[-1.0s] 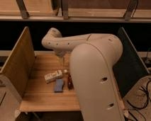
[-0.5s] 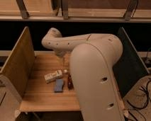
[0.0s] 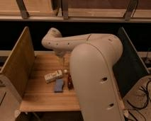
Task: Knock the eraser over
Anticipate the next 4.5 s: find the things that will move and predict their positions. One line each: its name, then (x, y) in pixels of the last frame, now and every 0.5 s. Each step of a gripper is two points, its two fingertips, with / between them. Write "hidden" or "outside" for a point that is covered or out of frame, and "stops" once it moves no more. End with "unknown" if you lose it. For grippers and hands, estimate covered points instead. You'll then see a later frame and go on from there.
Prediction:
robot's right gripper: (63, 65)/(68, 52) (63, 65)/(68, 52) (64, 64)/(67, 53) (65, 61)/(66, 58) (63, 69)/(63, 68) (59, 73)/(59, 72) (57, 85)/(57, 84) (66, 89)/(67, 88) (72, 87)/(72, 86) (76, 81)/(76, 81)

